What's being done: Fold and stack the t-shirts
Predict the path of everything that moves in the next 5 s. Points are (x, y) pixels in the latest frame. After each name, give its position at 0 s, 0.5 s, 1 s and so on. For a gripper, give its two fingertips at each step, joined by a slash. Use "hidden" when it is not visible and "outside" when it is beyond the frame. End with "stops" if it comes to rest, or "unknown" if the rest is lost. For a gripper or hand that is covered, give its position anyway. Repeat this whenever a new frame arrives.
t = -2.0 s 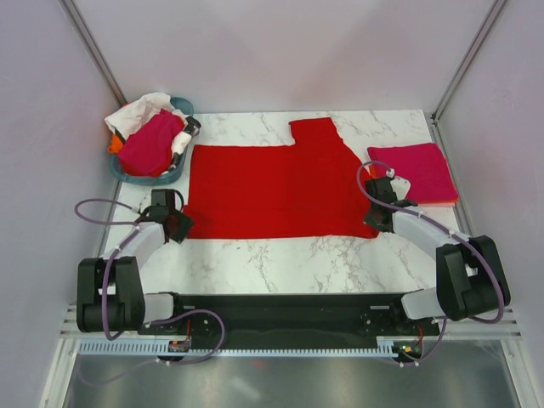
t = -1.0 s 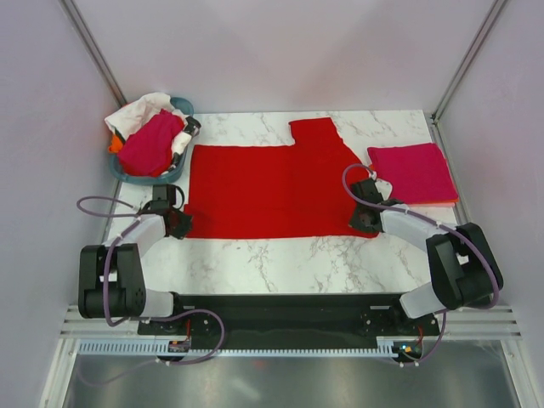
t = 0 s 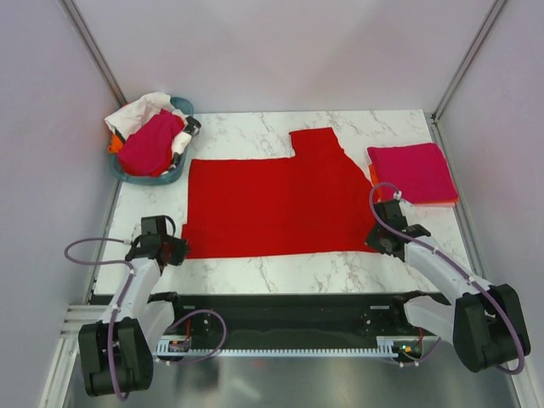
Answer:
robot's left gripper: (188, 249)/(188, 249) (175, 210)/(187, 192) (192, 189)/(207, 173) (196, 166)/(214, 153) (200, 164)/(217, 152) (201, 160)/(219, 151) (201, 160)/(220, 152) (198, 164)/(216, 158) (198, 162)/(214, 158) (198, 160)/(213, 156) (205, 152)/(218, 148)
robot's right gripper: (369, 244)/(369, 244) (350, 169)/(365, 175) (332, 119)/(346, 125) (325, 126)/(337, 133) (323, 128)/(332, 133) (325, 129)/(331, 132) (326, 133)/(329, 134) (335, 135)/(335, 135) (339, 137)/(339, 137) (348, 138)/(348, 138) (356, 139)/(356, 139)

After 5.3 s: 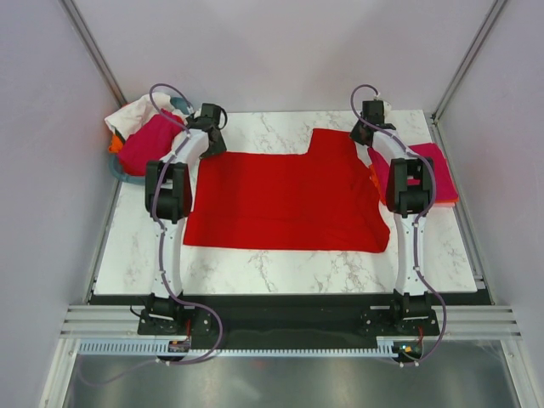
red t-shirt: (292, 198) (291, 198) (291, 198) (290, 199) (289, 203) (288, 205) (287, 207) (287, 211) stops
robot's left gripper: (207, 157)/(219, 153) (212, 154)/(213, 154) (213, 154)/(213, 154) (214, 160)/(214, 160) (207, 160)/(207, 160) (204, 164)/(204, 164) (202, 163)/(202, 163) (201, 179)/(201, 179) (190, 202)/(206, 193) (194, 187)/(209, 178) (217, 182)/(225, 178)
robot's right gripper: (355, 139)/(355, 139) (353, 140)/(353, 140) (353, 141)/(353, 141) (355, 138)/(355, 138) (361, 142)/(361, 142) (366, 154)/(366, 154) (371, 167)/(371, 167) (370, 188)/(370, 188) (360, 211)/(372, 217) (339, 191)/(354, 195) (310, 181)/(316, 181)

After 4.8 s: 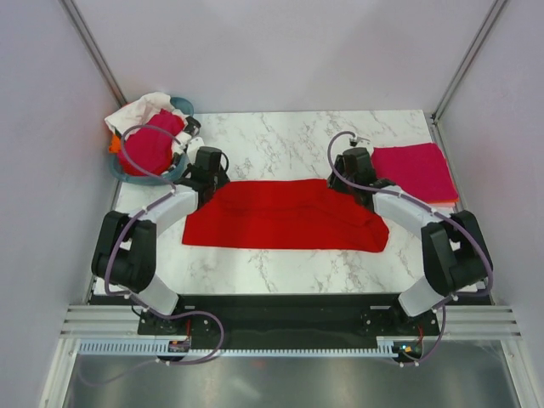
robot's left gripper: (212, 180)/(223, 175) (225, 185)/(228, 183) (231, 190)/(231, 190) (224, 202)/(224, 202) (208, 211)/(208, 211) (207, 200)/(207, 200) (228, 189)/(228, 189) (264, 186)/(264, 186) (264, 190)/(264, 190) stops
robot's right gripper: (329, 180)/(338, 182) (281, 193)/(281, 193) (277, 198)/(277, 198) (277, 198)/(277, 198) (277, 197)/(277, 197) (280, 196)/(284, 196) (321, 178)/(332, 179) (342, 184)/(353, 186) (342, 195)/(342, 195) (328, 213)/(328, 213) (321, 213)/(334, 216)

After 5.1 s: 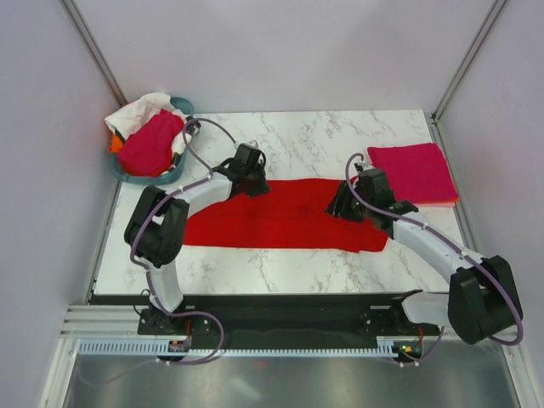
red t-shirt: (287, 214) (287, 214) (287, 214) (287, 212) (285, 209) (284, 210) (297, 215) (297, 205) stops
robot's left gripper: (269, 191)/(269, 191) (298, 215)/(301, 215) (249, 185)/(249, 185) (233, 194)/(233, 194) (230, 207)/(230, 207) (244, 232)/(244, 232) (271, 261)/(271, 261) (257, 237)/(257, 237) (256, 200)/(256, 200) (248, 235)/(251, 234) (252, 269)/(260, 268)
robot's right gripper: (325, 211)/(336, 214) (353, 216)/(353, 216) (356, 224)/(356, 224) (349, 221)/(349, 221) (342, 205)/(342, 205) (330, 173)/(330, 173) (316, 154)/(316, 154) (305, 144)/(309, 145) (307, 147)/(317, 150) (327, 225)/(337, 227) (330, 271)/(338, 273)

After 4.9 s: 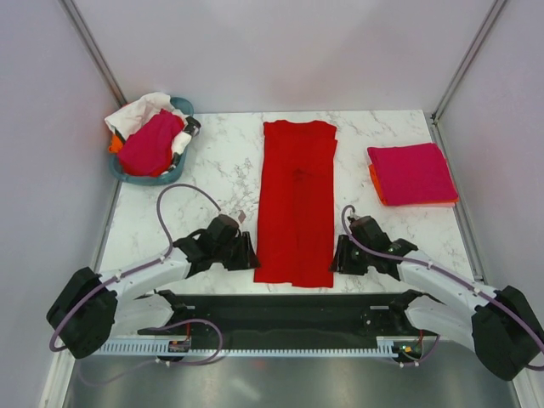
red t-shirt: (297, 203) (297, 203) (297, 203) (297, 203) (297, 192) (298, 179) (298, 175) stops
robot's left gripper: (252, 266)/(260, 265) (251, 276)/(259, 275) (254, 276)/(259, 276) (257, 276)/(257, 276) (262, 243)/(262, 243) (265, 199)/(265, 199) (269, 180)/(269, 180) (267, 173)/(267, 173) (259, 172)/(273, 161) (246, 197)/(260, 189) (247, 215)/(259, 208)
robot's right gripper: (329, 270)/(338, 271) (330, 280)/(336, 281) (332, 284)/(332, 284) (334, 283)/(334, 283) (330, 247)/(330, 247) (333, 203)/(333, 203) (334, 185)/(334, 185) (337, 175)/(337, 175) (331, 169)/(341, 174) (335, 202)/(343, 206) (330, 215)/(337, 218)

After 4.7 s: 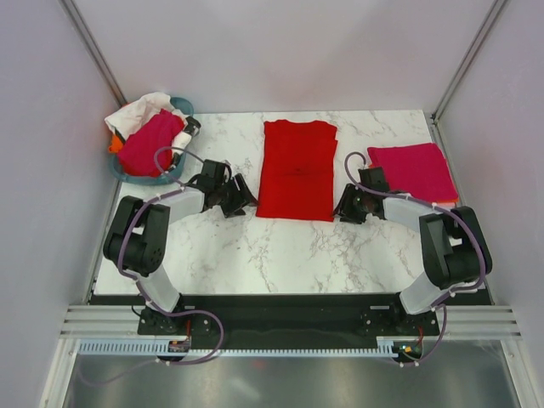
red t-shirt: (298, 171) (298, 171) (298, 171) (297, 171) (295, 177) (293, 191) (292, 203) (290, 201) (290, 194) (290, 184) (291, 177)
robot's left gripper: (245, 212)/(259, 204) (248, 216)/(259, 210) (252, 216)/(259, 212) (260, 214)/(260, 214) (256, 209)/(256, 209) (255, 231)/(255, 231) (251, 219)/(251, 219) (248, 192)/(248, 192) (250, 172)/(250, 172) (254, 152)/(258, 150) (247, 163)/(263, 151)
robot's right gripper: (332, 216)/(340, 219) (330, 217)/(335, 219) (330, 219)/(330, 219) (330, 219)/(330, 219) (332, 214)/(332, 214) (341, 220)/(341, 220) (341, 202)/(341, 202) (335, 179)/(335, 179) (330, 163)/(330, 163) (328, 154)/(328, 154) (326, 157)/(339, 164)

